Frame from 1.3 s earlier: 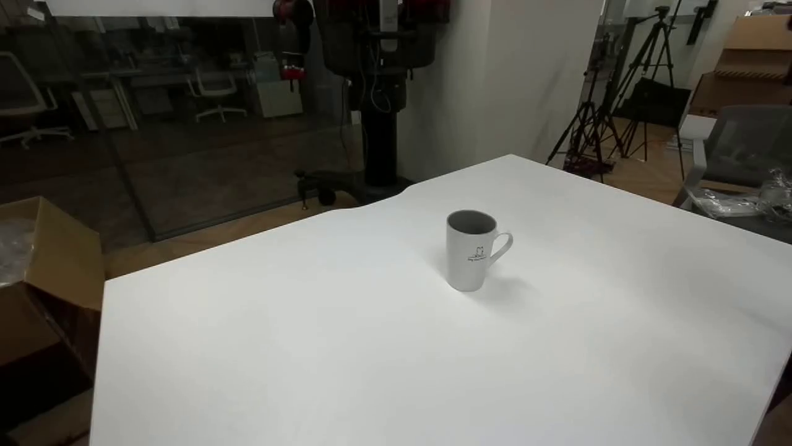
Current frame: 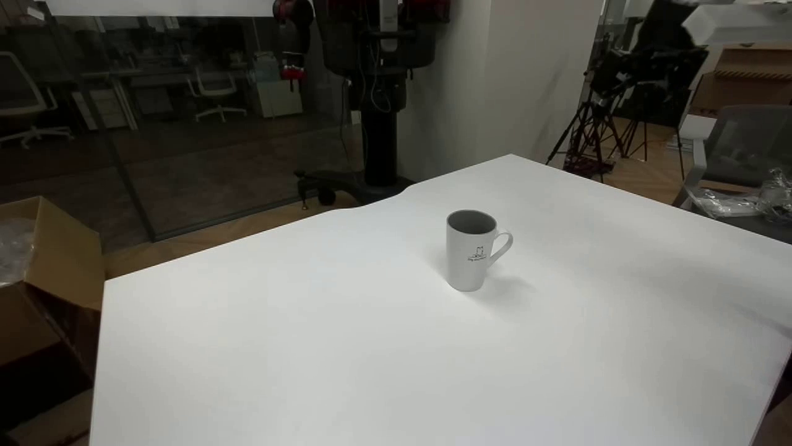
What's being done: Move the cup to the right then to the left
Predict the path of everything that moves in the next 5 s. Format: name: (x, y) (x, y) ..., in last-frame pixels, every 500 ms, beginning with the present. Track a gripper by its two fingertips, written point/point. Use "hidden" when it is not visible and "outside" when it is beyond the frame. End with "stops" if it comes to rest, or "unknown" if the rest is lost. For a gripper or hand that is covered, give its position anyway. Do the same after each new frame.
gripper: (647, 113)/(599, 117) (623, 120)/(578, 124) (576, 129)/(536, 138) (572, 136)/(533, 145) (527, 170)/(494, 174) (529, 179)/(498, 183) (537, 181)/(508, 189) (526, 189)/(499, 199) (503, 196)/(476, 207) (498, 199)/(472, 211) (498, 218)/(473, 232)

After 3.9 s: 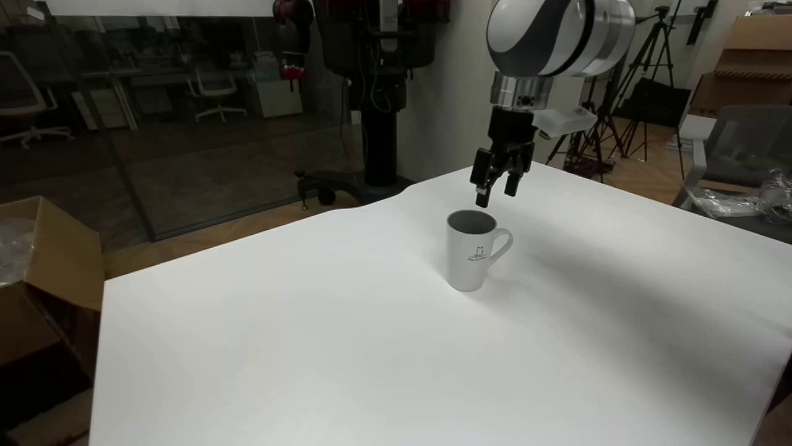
white mug with cat drawing: (475, 250) (475, 250) (475, 250) (476, 250) (478, 251) (479, 253) (481, 255) (520, 267) (566, 269) (576, 255) (574, 251)
gripper: (509, 195)/(482, 206) (500, 197)/(475, 208) (496, 213)/(470, 226) (496, 227)/(480, 236) (487, 232)/(484, 234) (485, 234)/(483, 236) (488, 236)/(486, 237) (532, 250)/(528, 251) (584, 258)/(580, 258) (599, 248)/(595, 248) (598, 245)/(593, 245)

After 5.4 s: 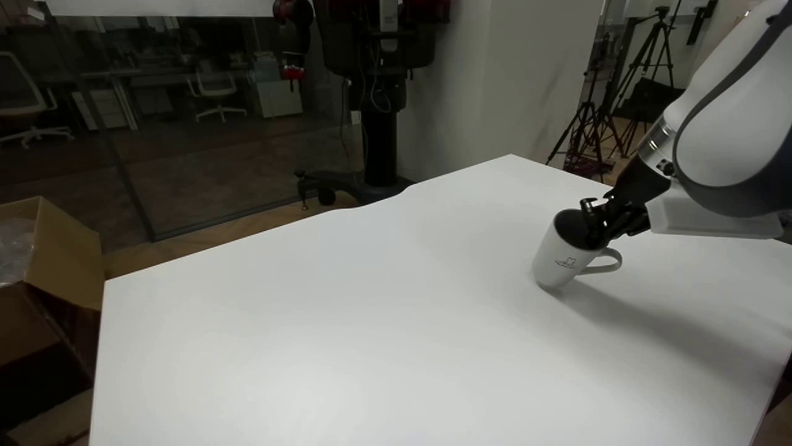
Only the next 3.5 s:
white mug with cat drawing: (570, 249) (529, 247) (504, 272) (495, 282) stops
gripper: (596, 244)/(591, 243) (545, 240)/(540, 238) (600, 200)/(582, 197) (552, 214)/(552, 214) (536, 214)/(524, 214) stops

